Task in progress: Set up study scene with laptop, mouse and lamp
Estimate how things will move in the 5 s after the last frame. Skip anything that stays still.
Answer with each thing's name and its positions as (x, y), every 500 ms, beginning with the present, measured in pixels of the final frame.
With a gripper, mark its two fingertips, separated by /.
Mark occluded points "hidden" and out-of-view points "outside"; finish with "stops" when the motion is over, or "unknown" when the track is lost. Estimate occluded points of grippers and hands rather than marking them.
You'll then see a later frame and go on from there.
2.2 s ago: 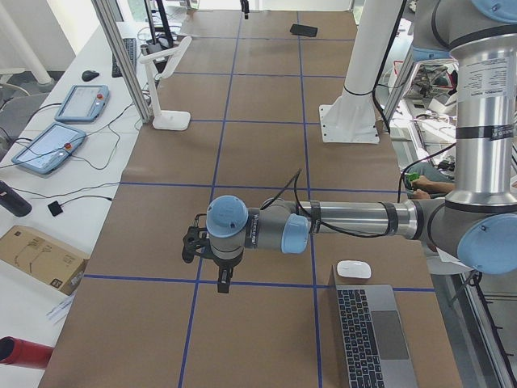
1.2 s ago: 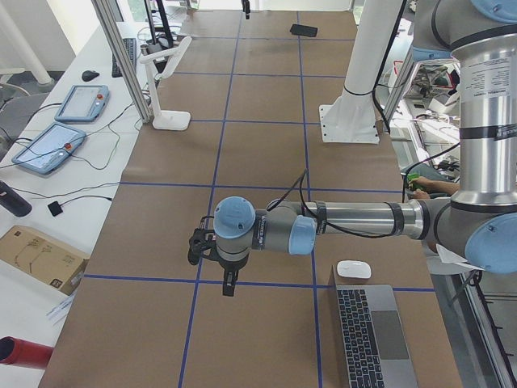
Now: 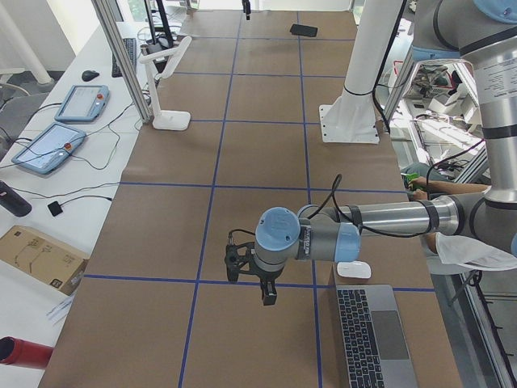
grey laptop: (368, 336) (368, 336) (368, 336) (368, 336) (368, 336) (368, 336) (367, 336) (362, 335) (357, 334) (324, 327) (287, 319)
robot's left gripper: (267, 299)/(262, 267) (294, 323)/(278, 291) (328, 332)/(300, 307) (345, 333)/(312, 316) (351, 334)/(318, 320) (351, 327)/(318, 317) (361, 326)/(331, 319) (354, 323)/(335, 319) (333, 316)/(331, 315) (310, 301)/(308, 300) (256, 266)/(254, 265)

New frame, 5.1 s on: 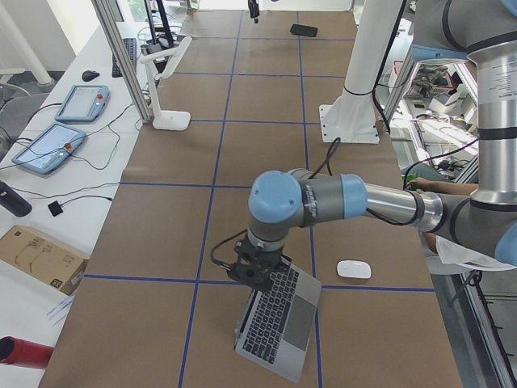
grey laptop: (277, 317) (259, 248) (241, 179) (237, 136) (239, 124) (235, 122) (231, 121) (226, 120) (223, 119) stops
robot's left gripper: (237, 248)/(236, 247) (202, 169)/(201, 168) (217, 120)/(216, 119) (225, 93)/(224, 93) (225, 75)/(224, 75) (214, 82)/(213, 81) (212, 87)/(211, 87) (209, 89)/(208, 89) (203, 89)/(202, 89) (203, 89)/(199, 89) (216, 86)/(197, 82)

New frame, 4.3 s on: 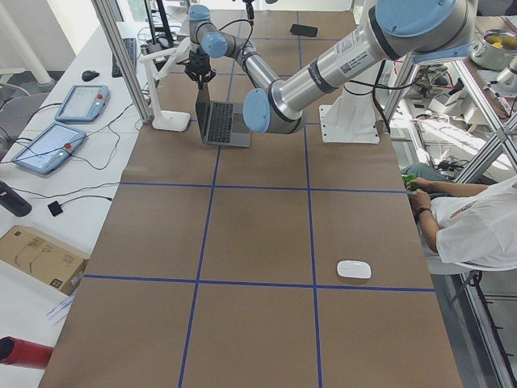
robot's left gripper: (202, 89)/(201, 89) (210, 88)/(196, 86) (227, 84)/(207, 80) (250, 100)/(232, 90) (266, 133)/(256, 117) (264, 160)/(263, 141) (251, 175)/(254, 154) (239, 186)/(245, 163) (239, 184)/(245, 161) (239, 178)/(246, 156) (240, 173)/(247, 151)
robot's right gripper: (252, 25)/(250, 20) (252, 26)/(250, 20) (252, 26)/(250, 20) (252, 25)/(250, 19) (255, 26)/(252, 20) (270, 27)/(266, 21) (280, 24)/(273, 20) (291, 20)/(282, 19) (297, 19)/(289, 20) (296, 21)/(290, 23) (294, 23)/(289, 25)

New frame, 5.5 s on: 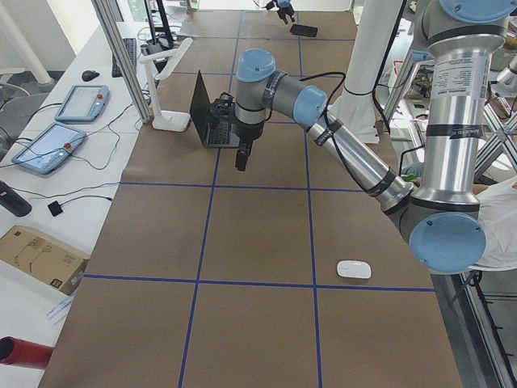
black mouse pad: (304, 30) (304, 30) (304, 30) (304, 30) (304, 30) (304, 30) (304, 29) (304, 29) (301, 29) (297, 28) (293, 28)
robot's left gripper: (241, 170)/(248, 148) (242, 169)/(248, 146) (242, 167)/(248, 145) (244, 166)/(251, 143) (244, 165)/(251, 142) (245, 163)/(251, 141) (247, 163)/(253, 140) (249, 163)/(255, 140) stops
robot's right gripper: (294, 22)/(288, 25) (296, 23)/(289, 26) (297, 24)/(290, 27) (299, 24)/(292, 27) (300, 25)/(294, 28) (301, 25)/(295, 27) (302, 25)/(296, 28) (301, 26)/(295, 29) (299, 28)/(296, 30) (298, 29)/(298, 29) (293, 25)/(293, 25)

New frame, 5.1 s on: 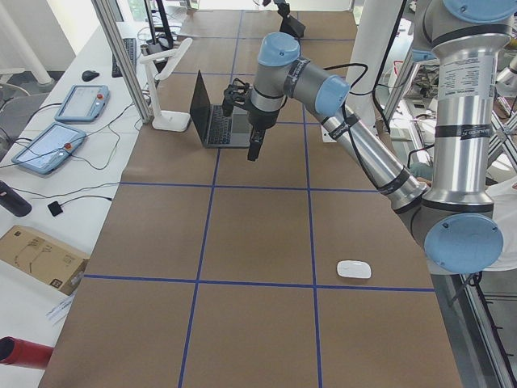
black mouse pad: (292, 27) (272, 29) (257, 38) (249, 56) (249, 67) (250, 78) (250, 86) stops
robot's left gripper: (251, 160)/(256, 137) (251, 165)/(256, 142) (252, 171)/(256, 148) (252, 173)/(256, 149) (250, 172)/(254, 148) (249, 171)/(253, 147) (248, 170)/(252, 146) (248, 168)/(252, 145) (249, 173)/(253, 149) (251, 175)/(254, 151) (259, 187)/(261, 163)
robot's right gripper: (290, 22)/(290, 22) (271, 16)/(271, 16) (257, 35)/(257, 35) (248, 53)/(248, 53) (246, 67)/(246, 67) (245, 77)/(245, 77) (240, 80)/(240, 83) (232, 77)/(232, 87) (230, 73)/(232, 82) (236, 61)/(241, 66) (245, 44)/(249, 45)

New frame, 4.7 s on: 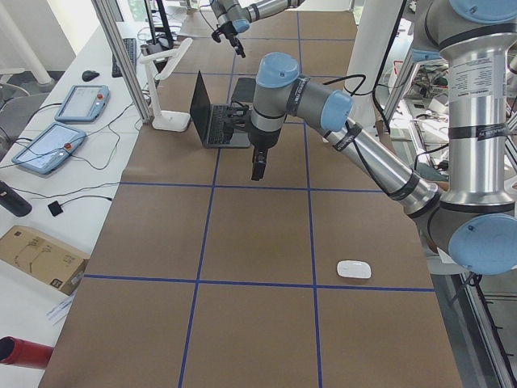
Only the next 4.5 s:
robot's left gripper: (255, 179)/(257, 155) (264, 202)/(266, 177) (281, 231)/(283, 205) (287, 263)/(289, 236) (297, 299)/(300, 270) (322, 309)/(323, 280) (321, 291)/(322, 263) (320, 283)/(320, 257) (323, 279)/(322, 254) (331, 275)/(329, 251)
robot's right gripper: (241, 54)/(245, 57) (246, 34)/(249, 34) (249, 18)/(249, 15) stops

